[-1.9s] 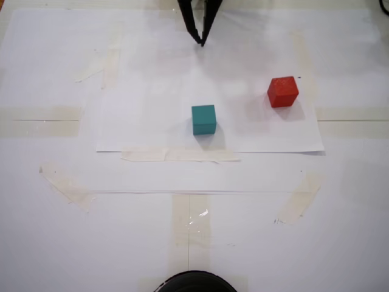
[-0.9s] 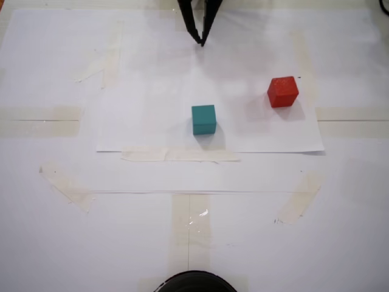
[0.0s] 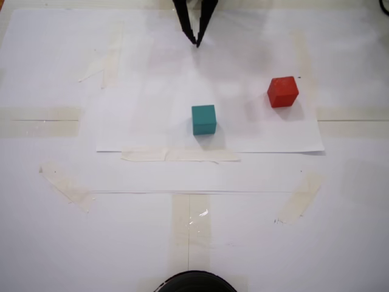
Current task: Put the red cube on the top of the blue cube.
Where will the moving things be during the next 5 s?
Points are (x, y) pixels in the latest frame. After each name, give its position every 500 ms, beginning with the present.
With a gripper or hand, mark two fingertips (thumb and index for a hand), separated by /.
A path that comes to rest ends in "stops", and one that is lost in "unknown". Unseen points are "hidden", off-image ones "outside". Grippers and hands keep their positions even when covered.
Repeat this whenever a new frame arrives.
black robot gripper: (194, 43)/(198, 46) outside outside outside (329, 23)/(333, 25) (308, 48)/(311, 50) (309, 64)/(312, 65) (307, 74)/(310, 74) (291, 84)/(295, 85) (280, 45)/(284, 47) (285, 29)/(289, 32)

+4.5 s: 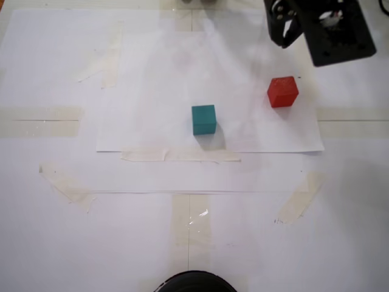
black robot gripper: (280, 45)/(284, 47) (285, 29)/(289, 32) (295, 37)/(299, 40) (301, 46)/(305, 49) (301, 50)/(305, 52) (297, 59)/(301, 61) (296, 63)/(299, 65) (295, 67)/(299, 68) (282, 77)/(303, 74) (272, 87)/(305, 81) (268, 91)/(300, 85)

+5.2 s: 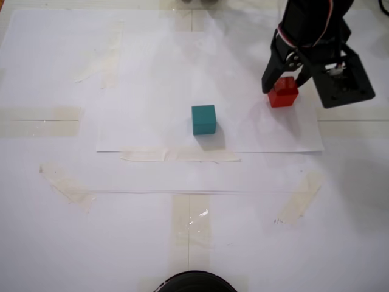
red cube: (283, 92) (283, 92) (288, 91) (273, 84) (258, 77) (237, 84) (216, 91) (206, 98) (206, 105) (205, 109) (206, 109)
black robot gripper: (266, 92)/(297, 86) (266, 96)/(298, 88) (272, 97)/(301, 87) (256, 90)/(286, 80) (241, 84)/(272, 73) (220, 90)/(251, 80) (199, 96)/(231, 87) (189, 103)/(220, 95) (189, 109)/(221, 101) (189, 113)/(220, 105) (190, 114)/(221, 106)

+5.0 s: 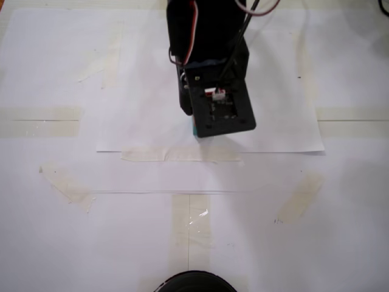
red cube: (206, 109) (204, 107) (204, 107) (204, 107) (204, 107) (204, 107) (204, 107) (204, 107) (204, 107) (208, 109) (223, 114)
teal blue cube: (204, 120) hidden (204, 120) (204, 120) (204, 120) (204, 120) (204, 120) (204, 120) (204, 120) (216, 118) (265, 94)
black robot gripper: (190, 114)/(221, 106) (184, 115)/(220, 108) (170, 123)/(229, 113) (160, 117)/(238, 109) (162, 99)/(242, 102) (174, 40)/(266, 46) outside (213, 7)/(218, 10) (208, 12)/(213, 15) (205, 15)/(210, 18) (209, 17)/(213, 20)
human hand: outside outside outside outside outside outside outside outside (222, 108)/(191, 123) (221, 112)/(195, 124) (240, 115)/(212, 129)

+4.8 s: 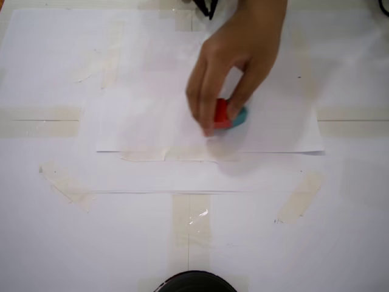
red cube: (219, 114) (228, 116) stops
teal blue cube: (234, 114) (312, 64) (296, 72) (280, 80) (274, 83) (274, 83) (274, 83) (274, 83) (274, 83) hidden hidden
black robot gripper: (207, 16)/(210, 19) (213, 19)/(216, 23) (211, 13)/(215, 17) (210, 8)/(214, 11) (215, 4)/(219, 8) (225, 31)/(229, 35) (232, 91)/(236, 94) (212, 100)/(243, 97) (199, 110)/(245, 102) (201, 119)/(245, 110) (208, 121)/(249, 111)
human hand: (231, 117)/(208, 133) (254, 113)/(218, 122) outside outside outside outside outside outside outside outside outside

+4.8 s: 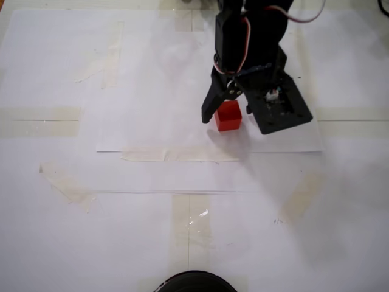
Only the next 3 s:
red cube: (228, 116) (230, 110) (233, 105) (236, 86) (247, 54) (272, 45) (285, 45)
black robot gripper: (205, 122)/(249, 113) (211, 118)/(249, 108) (216, 113)/(249, 103) (221, 96)/(251, 86) (230, 63)/(262, 54) (254, 56)/(288, 45) (266, 55)/(300, 43)

